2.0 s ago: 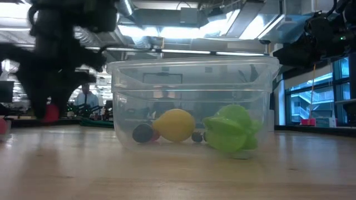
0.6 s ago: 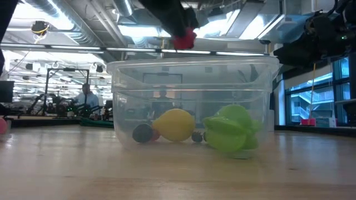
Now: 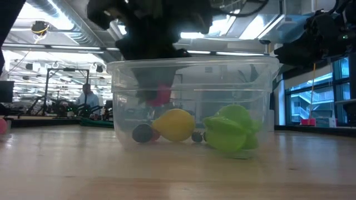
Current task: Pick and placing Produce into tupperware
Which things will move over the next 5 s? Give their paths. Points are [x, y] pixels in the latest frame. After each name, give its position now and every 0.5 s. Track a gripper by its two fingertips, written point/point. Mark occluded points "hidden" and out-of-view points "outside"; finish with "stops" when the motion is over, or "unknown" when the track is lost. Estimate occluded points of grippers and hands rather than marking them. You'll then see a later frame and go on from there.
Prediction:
large red strawberry: [157, 95] [139, 127] [164, 131] stops
robot's left gripper: [164, 102]/[153, 98] [169, 100]/[153, 94] [180, 35]/[167, 25] outside outside [51, 46]/[36, 33] [23, 89]/[1, 81] [13, 104]/outside [3, 116]/outside outside outside

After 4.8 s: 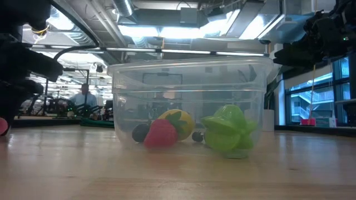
pink toy fruit: [1, 126] [7, 120] [13, 115] [47, 99] [101, 78] [154, 56] [162, 69] [172, 67] [137, 135] stops
robot's left gripper: outside outside outside [85, 64]/[81, 59] [175, 1]/outside [186, 41]/[181, 32] [165, 80]/[155, 76] [177, 75]/[166, 71] [161, 65]/[142, 57] [87, 26]/[75, 6] [50, 22]/outside

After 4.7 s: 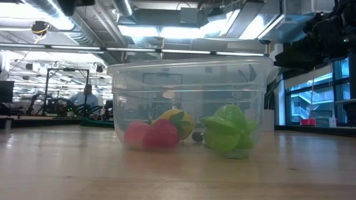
robot's left gripper: [69, 15]/outside [42, 19]/outside outside [7, 15]/outside outside outside outside outside outside outside [107, 70]/[106, 61]

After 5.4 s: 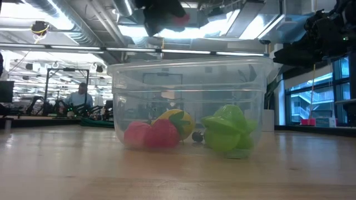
dark red leafy strawberry: [176, 19] [179, 51] [183, 84] [187, 116] [189, 127] stops
robot's left gripper: [182, 28]/[182, 16] [180, 65]/[177, 49] [182, 85]/[180, 68] [180, 25]/[176, 2] outside outside [89, 21]/[92, 18] [91, 43]/[94, 40] [94, 54]/[97, 50] [95, 65]/[98, 62] [94, 66]/[98, 63]
robot's right gripper: [276, 58]/[275, 63] [276, 58]/[275, 63] [276, 57]/[275, 63] [278, 26]/[276, 35] [273, 4]/[273, 11] [267, 20]/[272, 22] [267, 39]/[273, 41] [283, 37]/[288, 39] [286, 41]/[290, 44] [278, 50]/[282, 53] [275, 56]/[280, 60]

